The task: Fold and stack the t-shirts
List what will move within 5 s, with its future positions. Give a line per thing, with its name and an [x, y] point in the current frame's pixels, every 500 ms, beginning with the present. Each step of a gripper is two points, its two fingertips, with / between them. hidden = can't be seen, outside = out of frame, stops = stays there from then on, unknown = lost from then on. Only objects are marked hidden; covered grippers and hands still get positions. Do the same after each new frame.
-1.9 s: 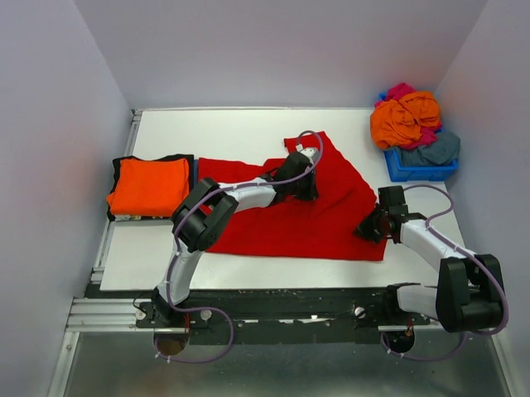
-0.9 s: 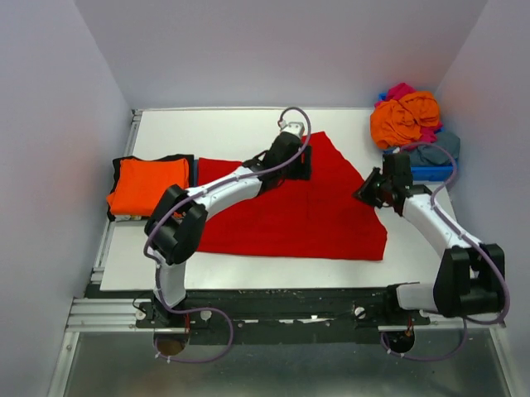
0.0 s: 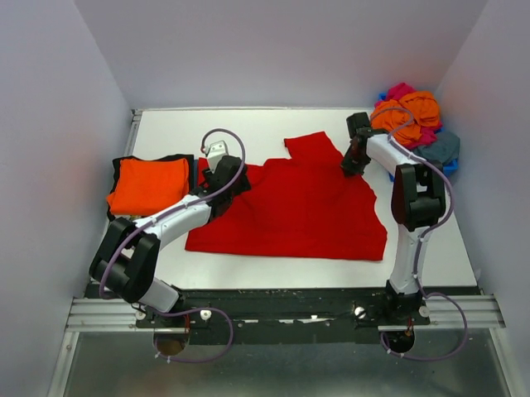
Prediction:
robot's left gripper: [225, 185]/[243, 179] [215, 182]/[232, 174] [215, 182]/[232, 175] [217, 184]/[234, 176] [217, 184]/[234, 176] [214, 183]/[231, 175] [205, 155]/[220, 146] [206, 150]/[219, 142] stops
robot's right gripper: [346, 176]/[346, 176] [344, 173]/[344, 173] [338, 167]/[338, 167] [343, 161]/[343, 161] [351, 158]/[351, 158] [367, 156]/[367, 156] [357, 114]/[362, 113] [349, 124]/[358, 127] [336, 128]/[347, 135] [340, 129]/[352, 138] [342, 130]/[351, 138]

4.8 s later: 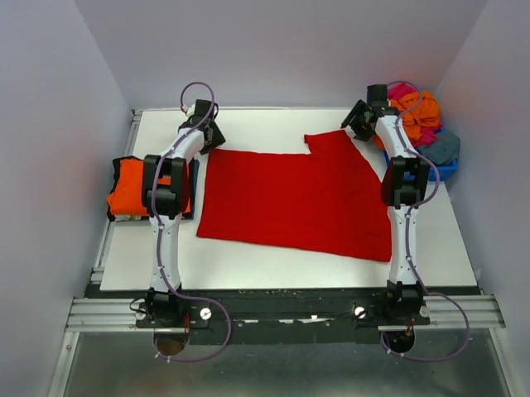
robot's left gripper: [209, 150]/[219, 144] [209, 149]/[219, 143] [210, 149]/[220, 143] [211, 149]/[219, 144] [210, 150]/[219, 145] [213, 149]/[213, 149] [213, 151]/[213, 151] [210, 152]/[210, 152] [208, 154]/[208, 154] [207, 151]/[207, 151] [204, 160]/[204, 160]
robot's right gripper: [342, 129]/[354, 137] [341, 132]/[349, 138] [336, 136]/[345, 143] [334, 142]/[337, 144] [340, 140]/[340, 140] [343, 135]/[343, 135] [348, 130]/[348, 130] [352, 137]/[352, 137] [358, 146]/[358, 146] [361, 155]/[361, 155] [365, 172]/[365, 172]

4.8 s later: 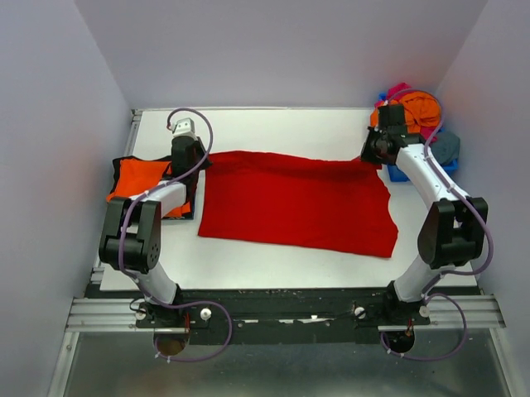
red t-shirt: [297, 203] [299, 213] stops
robot's left gripper: [206, 152]/[206, 152] [205, 170]/[205, 170] [198, 181]/[206, 178] [243, 175]/[250, 173] [277, 181]/[283, 179] [299, 178]/[305, 177] [312, 180]/[318, 179] [307, 201]/[312, 201] [309, 200]/[315, 200] stops
robot's right gripper: [363, 159]/[363, 159] [363, 191]/[363, 191] [353, 195]/[367, 200] [350, 176]/[364, 181] [355, 187]/[355, 187] [347, 208]/[358, 211] [353, 184]/[363, 186] [356, 187]/[356, 187] [342, 220]/[347, 221] [339, 210]/[350, 213] [323, 225]/[332, 229]

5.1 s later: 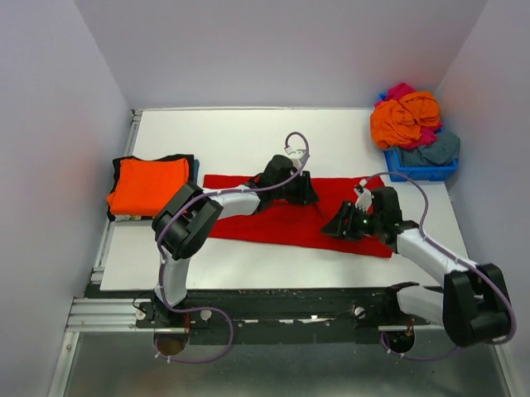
robot's left gripper: [314, 198]/[319, 199] [324, 199]/[329, 201] [343, 203]/[348, 204] [327, 224]/[331, 226] [314, 230]/[318, 231] [308, 231]/[313, 232] [308, 228]/[312, 230] [318, 234]/[322, 235] [308, 197]/[309, 197] [259, 187]/[259, 187] [247, 196]/[247, 196]
robot's right gripper: [321, 230]/[330, 233] [354, 209]/[355, 210] [357, 212]/[357, 212] [361, 231]/[361, 231] [361, 231]/[361, 231] [353, 245]/[353, 245] [354, 250]/[354, 250] [354, 251]/[354, 251] [359, 231]/[359, 231] [355, 215]/[355, 215] [349, 212]/[349, 212]

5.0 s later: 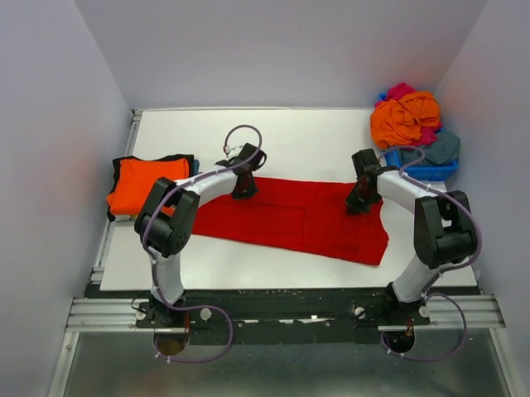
red t-shirt: [292, 217] [288, 208] [295, 213] [294, 213] [294, 213] [294, 213] [287, 206] [260, 193] [261, 193] [265, 195] [272, 198]
robot's left gripper: [247, 196]/[247, 196] [257, 205]/[257, 205] [284, 233]/[284, 233] [268, 172]/[269, 171] [274, 175]/[286, 172] [284, 174]/[288, 173] [274, 158]/[274, 158] [234, 153]/[236, 151] [232, 150]/[237, 146] [233, 155]/[238, 150] [234, 154]/[240, 150]
robot's right gripper: [349, 212]/[349, 212] [332, 191]/[332, 191] [317, 176]/[317, 176] [323, 170]/[327, 171] [334, 208]/[343, 213] [337, 206]/[345, 212] [337, 207]/[345, 213] [296, 227]/[308, 232] [275, 245]/[281, 247] [296, 249]/[296, 249] [304, 250]/[315, 253]

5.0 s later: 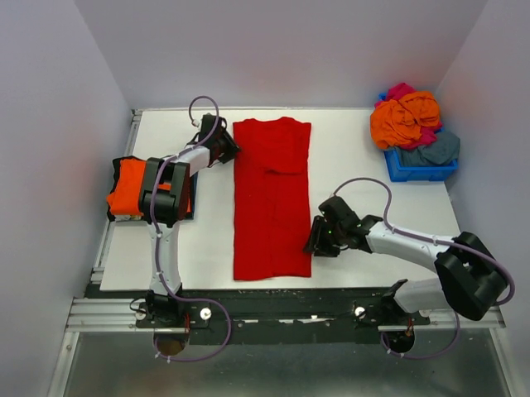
red t-shirt: [272, 198] [272, 194] [274, 193] [277, 194] [278, 196] [279, 198] [279, 198] [280, 197] [280, 180] [280, 172] [280, 169]
robot's left gripper: [234, 155]/[240, 150] [242, 148]/[245, 145] [242, 148]/[246, 144] [233, 157]/[246, 148] [236, 223]/[250, 219] [231, 260]/[240, 257] [238, 278]/[244, 276] [247, 270]/[247, 270] [251, 217]/[251, 217] [247, 180]/[247, 180] [247, 168]/[247, 168]
robot's right gripper: [304, 250]/[315, 253] [302, 260]/[310, 262] [304, 271]/[304, 271] [315, 273]/[315, 273] [316, 273]/[316, 273] [318, 275]/[318, 275] [318, 275]/[318, 275] [319, 271]/[319, 271] [316, 223]/[316, 223] [316, 187]/[316, 187] [316, 179]/[316, 179]

